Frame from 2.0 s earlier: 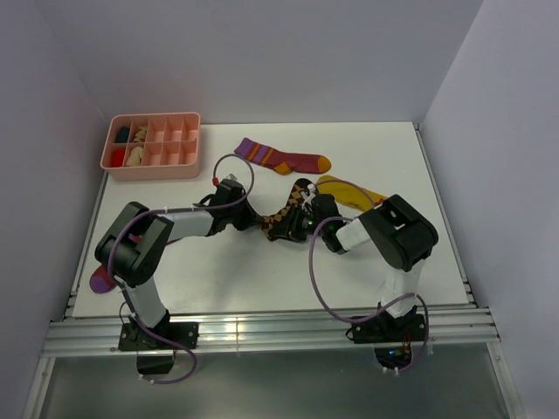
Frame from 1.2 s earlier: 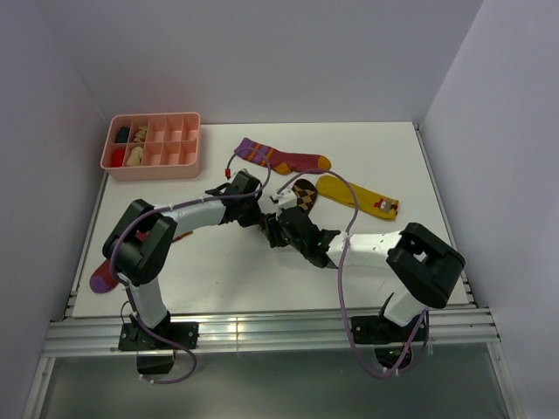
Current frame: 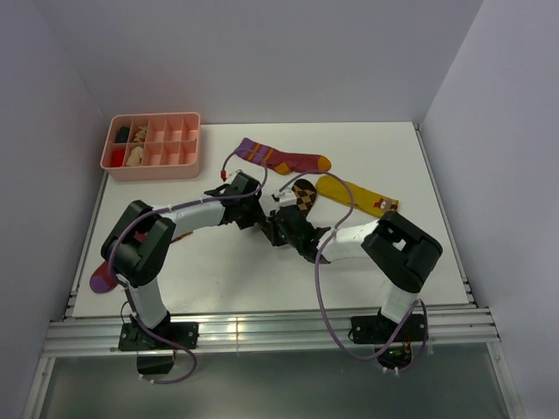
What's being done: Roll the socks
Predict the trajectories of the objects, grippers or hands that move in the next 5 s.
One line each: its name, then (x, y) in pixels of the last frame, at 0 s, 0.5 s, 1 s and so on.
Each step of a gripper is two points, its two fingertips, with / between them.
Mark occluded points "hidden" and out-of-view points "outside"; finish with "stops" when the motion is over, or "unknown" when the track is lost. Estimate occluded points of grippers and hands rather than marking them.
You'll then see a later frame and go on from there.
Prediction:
robot's left gripper: (254, 223)/(263, 219) (252, 221)/(267, 213) (262, 225)/(276, 218) (270, 226)/(278, 222) (279, 224)/(279, 224) (276, 223)/(276, 223) (263, 215)/(263, 215) (268, 219)/(268, 219) (271, 223)/(271, 223) stops
robot's right gripper: (270, 231)/(270, 231) (281, 235)/(281, 235) (285, 237)/(285, 237) (286, 237)/(286, 237) (289, 232)/(293, 235) (297, 213)/(304, 215) (283, 195)/(290, 197) (283, 196)/(291, 198) (281, 194)/(290, 197) (302, 203)/(314, 203) (280, 229)/(291, 224)

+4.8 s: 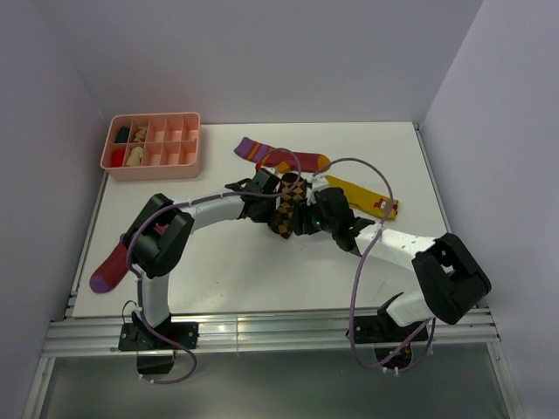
brown argyle sock: (289, 207) (289, 208) (288, 207) (286, 205) (286, 204) (284, 204) (281, 204) (279, 202) (277, 202) (263, 206) (260, 208)
robot's left gripper: (273, 221)/(273, 221) (273, 221)/(273, 221) (248, 219)/(269, 216) (254, 226)/(269, 218) (265, 221)/(270, 218) (265, 217)/(265, 217) (262, 218)/(262, 218) (261, 217)/(261, 217) (256, 215)/(259, 214) (232, 224)/(250, 215) (236, 223)/(250, 214)
robot's right gripper: (289, 221)/(301, 218) (282, 232)/(287, 230) (282, 228)/(282, 228) (279, 228)/(279, 228) (279, 228)/(279, 228) (273, 213)/(283, 212) (261, 231)/(274, 222) (263, 233)/(273, 224) (267, 224)/(267, 224) (261, 231)/(261, 231) (258, 232)/(258, 232)

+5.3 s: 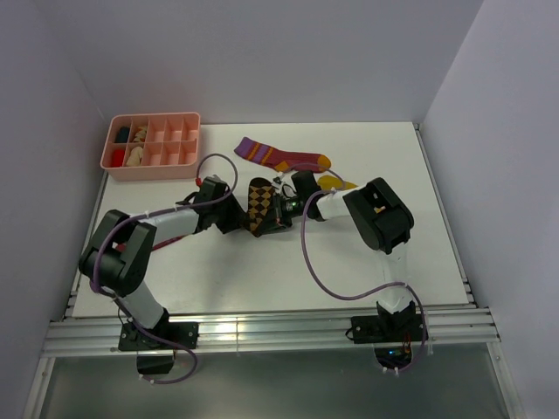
robot's left gripper: (240, 225)/(249, 219) (246, 217)/(250, 215) (245, 216)/(250, 214) (246, 216)/(250, 214) (233, 220)/(254, 213) (228, 222)/(245, 212) (229, 230)/(244, 219) (241, 222)/(241, 222) (247, 214)/(247, 214) stops
robot's right gripper: (257, 231)/(257, 231) (258, 217)/(267, 214) (249, 223)/(260, 213) (251, 230)/(258, 223) (254, 226)/(254, 226) (252, 234)/(252, 234) (254, 234)/(254, 234) (254, 231)/(257, 231) (244, 230)/(257, 216) (252, 231)/(263, 214) (250, 234)/(259, 217)

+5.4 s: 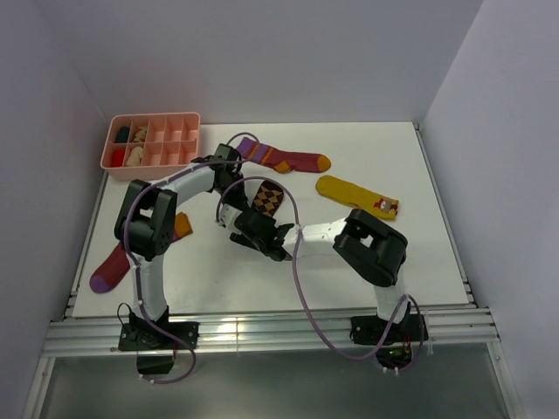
brown argyle sock: (259, 207) (256, 212) (252, 217) (249, 221) (249, 222) (248, 222) (247, 221) (245, 221) (241, 221) stops
robot's left gripper: (247, 213)/(247, 213) (245, 212)/(248, 211) (228, 212)/(243, 208) (213, 218)/(228, 210) (228, 227)/(241, 220) (234, 227)/(237, 226) (237, 226)/(239, 225) (236, 226)/(239, 225) (236, 226)/(238, 225) (229, 224)/(234, 221) (228, 225)/(233, 222)
robot's right gripper: (253, 234)/(260, 219) (257, 223)/(257, 223) (253, 232)/(253, 232) (252, 239)/(252, 239) (251, 239)/(251, 239) (251, 239)/(251, 238) (254, 233)/(261, 226) (239, 242)/(246, 228) (242, 240)/(249, 226) (242, 230)/(242, 230) (241, 236)/(242, 233)

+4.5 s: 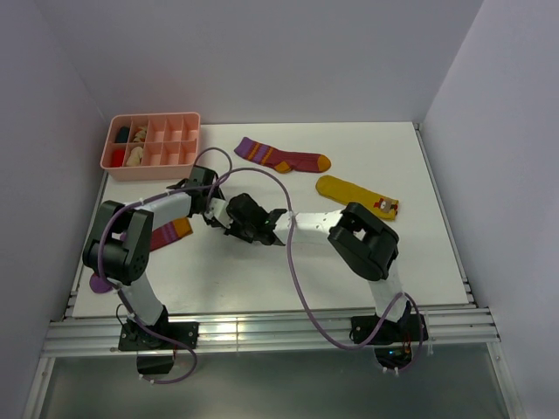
brown argyle sock: (239, 221) (240, 222) (239, 232) (239, 236) (238, 237) (241, 237) (244, 237) (241, 239) (238, 241) (236, 244) (234, 247)
robot's left gripper: (229, 224)/(234, 221) (228, 225)/(233, 222) (205, 220)/(220, 212) (197, 219)/(209, 213) (213, 221)/(221, 216) (225, 223)/(226, 223) (235, 220)/(235, 220) (238, 218)/(238, 218) (236, 217)/(240, 216) (205, 196)/(219, 189) (185, 211)/(202, 206)
robot's right gripper: (241, 231)/(242, 230) (241, 236)/(242, 233) (241, 246)/(242, 243) (242, 250)/(243, 247) (242, 249)/(244, 246) (243, 249)/(244, 245) (246, 250)/(247, 246) (242, 247)/(243, 243) (236, 255)/(237, 251) (235, 255)/(236, 252) (230, 267)/(230, 264)

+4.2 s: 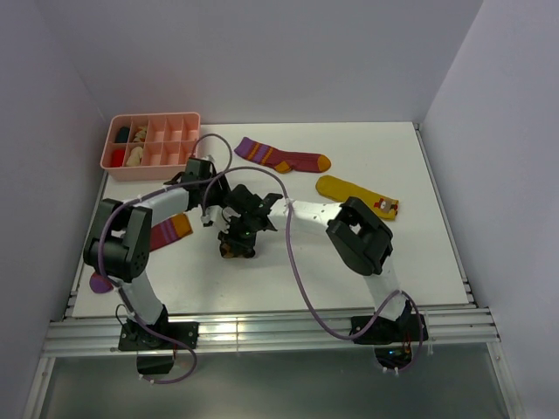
brown argyle sock: (237, 242) (235, 245) (233, 249) (231, 252) (248, 238) (253, 226) (244, 223) (249, 224) (249, 224) (251, 224) (255, 224)
robot's left gripper: (222, 209)/(236, 203) (193, 204)/(208, 197) (177, 215)/(194, 208) (198, 245)/(209, 238) (236, 222)/(236, 222) (250, 205)/(252, 204) (219, 207)/(235, 197) (206, 212)/(222, 204) (231, 218)/(247, 222) (238, 228)/(248, 229) (241, 229)/(247, 229)
robot's right gripper: (236, 255)/(237, 251) (233, 258)/(234, 255) (230, 268)/(230, 265) (234, 266)/(234, 263) (248, 252)/(250, 250) (253, 240)/(255, 238) (240, 238)/(242, 236) (248, 237)/(250, 235) (248, 236)/(250, 235) (250, 237)/(252, 236) (254, 237)/(255, 235)

